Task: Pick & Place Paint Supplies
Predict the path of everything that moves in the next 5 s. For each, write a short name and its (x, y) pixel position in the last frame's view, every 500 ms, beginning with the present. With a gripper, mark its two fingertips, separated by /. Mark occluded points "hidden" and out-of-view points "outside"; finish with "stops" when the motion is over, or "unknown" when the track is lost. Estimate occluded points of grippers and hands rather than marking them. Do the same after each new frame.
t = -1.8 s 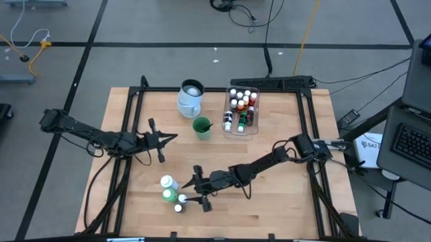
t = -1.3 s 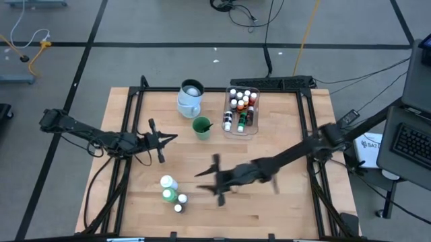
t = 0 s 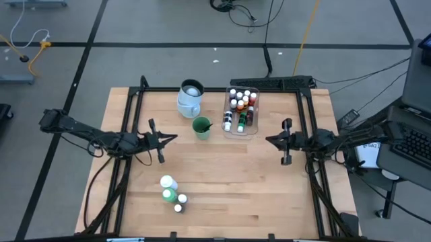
robot's left gripper: (178, 136)/(178, 136) (181, 139)/(181, 139) (191, 159)/(191, 159) (190, 206)/(190, 206) (185, 211)/(179, 223) (183, 207)/(176, 220) (181, 203)/(176, 216) (181, 203)/(176, 215) (179, 202)/(173, 214) (181, 205)/(175, 217) (182, 204)/(176, 216)
robot's right gripper: (267, 137)/(267, 137) (270, 143)/(270, 143) (267, 146)/(267, 146) (266, 147)/(266, 147) stops

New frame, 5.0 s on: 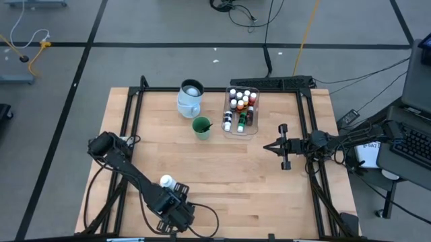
small dark paint bottle: hidden hidden hidden (228, 160) hidden hidden hidden hidden hidden hidden (235, 106)
robot's left gripper: (182, 204)/(176, 216) (181, 205)/(178, 213) (185, 210)/(183, 216) (219, 157)/(219, 163) (235, 105)/(237, 110) (234, 105)/(235, 109) (230, 103)/(232, 107) (232, 104)/(233, 108) (231, 104)/(232, 108) (233, 100)/(235, 105) (230, 101)/(231, 107)

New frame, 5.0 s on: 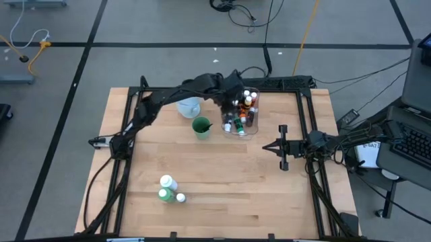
robot's left gripper: (230, 101)/(231, 107) (205, 100)/(205, 100) (183, 133)/(183, 133) (177, 136)/(177, 136) (177, 135)/(177, 135) (178, 131)/(178, 131) stops
robot's right gripper: (263, 149)/(263, 149) (263, 149)/(263, 149) (263, 149)/(263, 149) (263, 145)/(263, 145) (263, 143)/(263, 142) (263, 142)/(263, 142) (263, 142)/(263, 142) (263, 142)/(263, 142) (263, 142)/(263, 142) (263, 142)/(263, 142) (264, 138)/(264, 138)

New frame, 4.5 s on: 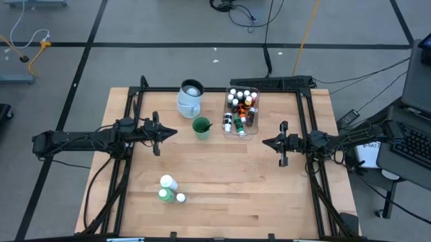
robot's right gripper: (263, 142)/(263, 142) (264, 138)/(264, 138) (263, 139)/(263, 139) (262, 139)/(262, 139) (264, 133)/(264, 133) (259, 138)/(259, 138) (258, 138)/(258, 138) (255, 140)/(255, 140) stops

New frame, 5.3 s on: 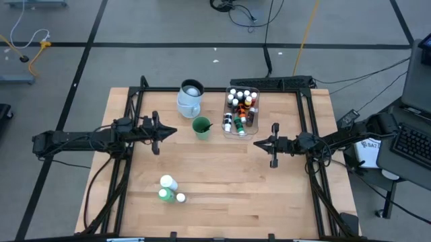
robot's left gripper: (177, 130)/(177, 130) (181, 133)/(181, 134) (186, 148)/(186, 149) (183, 170)/(182, 173) (185, 181)/(182, 194) (184, 191)/(180, 204) (185, 191)/(181, 205) (185, 191)/(181, 205) (183, 193)/(180, 205) (184, 193)/(182, 200) (187, 193)/(185, 198)

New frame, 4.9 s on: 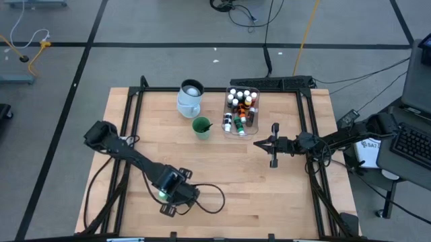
small gray paint bottle: hidden (218, 152) hidden hidden hidden hidden hidden (236, 111) stops
robot's left gripper: (184, 195)/(182, 199) (212, 151)/(211, 156) (238, 106)/(239, 110) (236, 103)/(237, 107) (233, 106)/(234, 110) (234, 104)/(235, 109) (240, 103)/(241, 109) (193, 97)/(196, 104) (171, 115)/(171, 116) (185, 143)/(185, 143) (183, 155)/(183, 156)

